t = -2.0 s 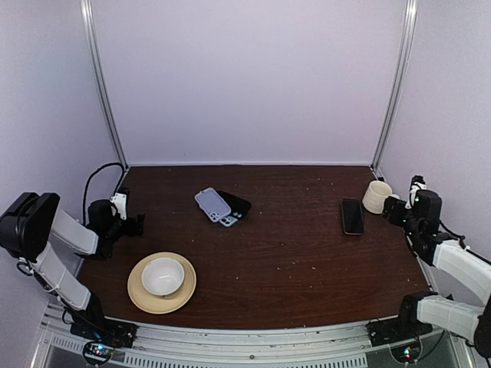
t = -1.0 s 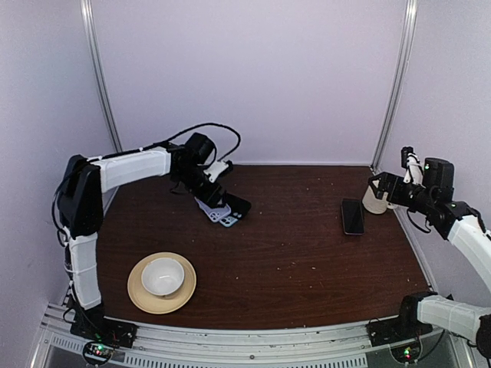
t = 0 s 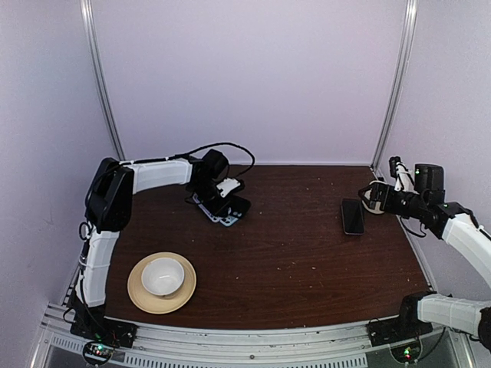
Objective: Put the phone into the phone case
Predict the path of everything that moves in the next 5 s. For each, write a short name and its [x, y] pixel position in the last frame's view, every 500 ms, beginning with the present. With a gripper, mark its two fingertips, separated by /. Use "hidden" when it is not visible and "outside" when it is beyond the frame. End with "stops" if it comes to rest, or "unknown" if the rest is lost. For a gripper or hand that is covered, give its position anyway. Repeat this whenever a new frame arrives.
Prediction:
lavender phone case: [211, 205] [238, 240] [265, 275] [277, 292] [276, 291] [270, 283] [289, 259] [288, 249] [285, 251] stops
robot's left gripper: [225, 216]/[225, 216] [248, 214]/[248, 215] [275, 294]/[272, 300] [206, 190]/[217, 212] [170, 198]/[191, 212] [167, 197]/[189, 212] [168, 198]/[190, 212] [168, 199]/[190, 212] [169, 199]/[190, 213] [170, 202]/[191, 216] [171, 204]/[192, 218]
robot's right gripper: [359, 191]/[379, 197] [360, 183]/[381, 188] [327, 216]/[349, 212] [267, 257]/[280, 234] [265, 291]/[263, 268] [270, 276]/[270, 276] [311, 249]/[311, 249] [300, 247]/[300, 247] [289, 237]/[318, 234] [343, 208]/[369, 209] [341, 213]/[366, 213]

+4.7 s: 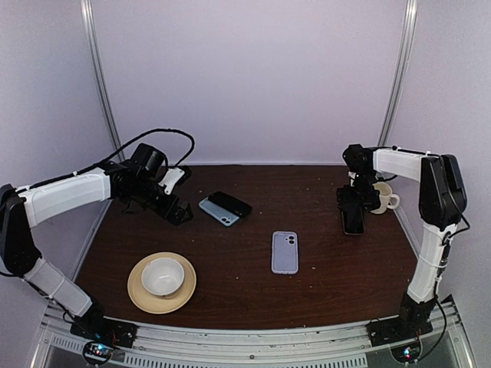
black-screen smartphone: [352, 216] [352, 217] [353, 217] [353, 218] [339, 228] [324, 238] [313, 246] [324, 243] [343, 233] [340, 230] [308, 242]
robot's left gripper: [171, 204]/[192, 218] [171, 205]/[192, 218] [171, 205]/[192, 218] [171, 205]/[192, 218] [170, 204]/[191, 218] [177, 208]/[197, 223] [212, 238]/[225, 263] [253, 252]/[261, 263] [266, 263]/[271, 271] [275, 265]/[279, 272] [221, 216]/[238, 231]
robot's right gripper: [342, 210]/[368, 210] [342, 214]/[364, 213] [341, 215]/[362, 214] [343, 215]/[360, 214] [341, 207]/[359, 207] [311, 217]/[332, 215] [299, 240]/[321, 239] [312, 236]/[334, 235] [330, 226]/[352, 227] [330, 214]/[352, 213] [289, 236]/[309, 230]

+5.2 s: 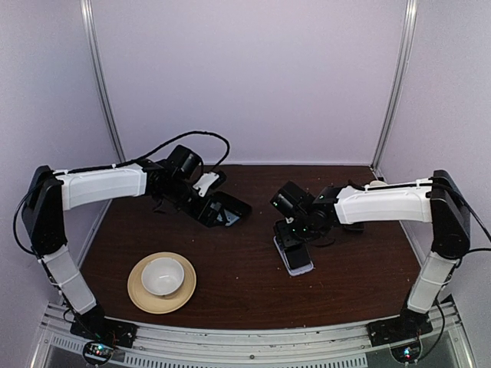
robot's right gripper: [280, 240]/[300, 234] [279, 242]/[299, 236] [279, 245]/[299, 238] [280, 245]/[300, 238] [281, 244]/[301, 238] [281, 247]/[301, 241] [279, 253]/[302, 245] [278, 254]/[306, 244] [301, 258]/[309, 256] [305, 262]/[310, 261] [292, 248]/[299, 245]

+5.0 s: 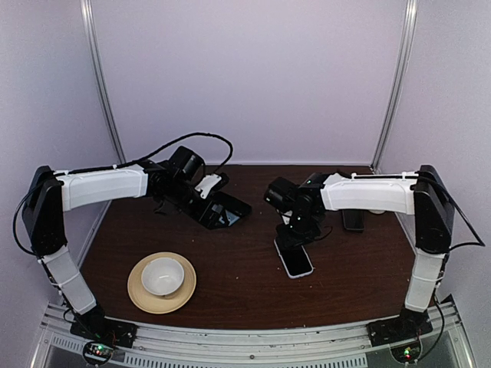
lavender phone case: [294, 257] [294, 257] [294, 257] [294, 257] [294, 257] [294, 257] [284, 237] [264, 198] [262, 191] [260, 191] [259, 204]
black-screen smartphone: [294, 256] [294, 256] [294, 256] [294, 256] [294, 256] [294, 256] [284, 237] [265, 198] [262, 191] [261, 191] [259, 204]
robot's left gripper: [209, 214]/[227, 225] [208, 215]/[226, 227] [207, 214]/[226, 227] [207, 214]/[226, 227] [207, 214]/[226, 227] [207, 214]/[226, 227] [208, 214]/[226, 227] [233, 194]/[247, 196] [241, 174]/[250, 176] [249, 175]/[250, 175] [245, 188]/[246, 189]
robot's right gripper: [290, 247]/[297, 244] [282, 254]/[285, 253] [287, 258]/[287, 258] [281, 254]/[310, 241] [287, 264]/[316, 256] [285, 268]/[312, 262] [286, 267]/[308, 260] [261, 222]/[285, 212] [255, 209]/[280, 198] [255, 210]/[280, 199] [260, 217]/[287, 197]

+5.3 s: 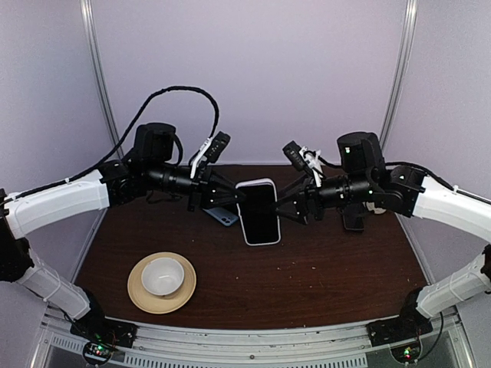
lavender phone case: [258, 212] [257, 209] [256, 206] [257, 202] [257, 201] [267, 218] [281, 232] [284, 229] [282, 228] [284, 230] [285, 231]
black-screen smartphone: [258, 212] [257, 209] [256, 206] [257, 203] [257, 202] [267, 219] [281, 232] [283, 228] [281, 228] [283, 229] [285, 230]
robot's left gripper: [244, 194]/[244, 197] [243, 198]/[243, 201] [248, 193]/[247, 202] [249, 203]/[249, 205] [249, 199]/[249, 202] [238, 183]/[245, 201] [212, 185]/[229, 201] [201, 194]/[221, 210] [175, 202]/[199, 217] [183, 210]/[205, 226] [185, 207]/[206, 224]
robot's right gripper: [269, 209]/[278, 196] [265, 208]/[266, 207] [266, 191]/[267, 190] [268, 195]/[271, 188] [265, 209]/[265, 208] [278, 215]/[279, 215] [286, 235]/[288, 235] [290, 229]/[292, 230] [287, 227]/[289, 228] [289, 228]/[293, 230] [292, 229]/[299, 230]

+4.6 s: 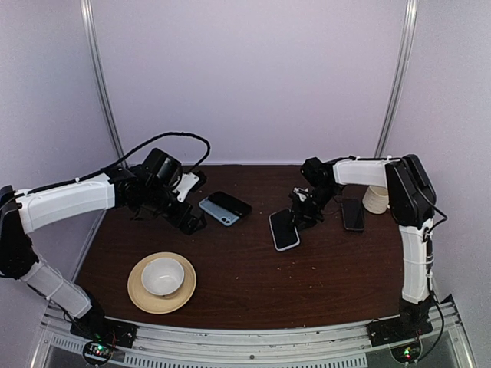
robot's left gripper: [184, 209]/[205, 225] [185, 207]/[206, 224] [186, 207]/[206, 223] [185, 206]/[206, 223] [185, 206]/[206, 223] [185, 206]/[205, 223] [185, 206]/[205, 222] [206, 185]/[227, 195] [209, 198]/[228, 193] [218, 207]/[228, 202] [227, 199]/[228, 198]
robot's right gripper: [290, 229]/[295, 230] [292, 229]/[299, 231] [289, 231]/[297, 232] [290, 225]/[299, 226] [291, 217]/[295, 217] [293, 219]/[294, 219] [294, 218]/[298, 217] [330, 194]/[342, 192] [342, 213]/[355, 210] [345, 218]/[358, 215] [348, 212]/[361, 209]

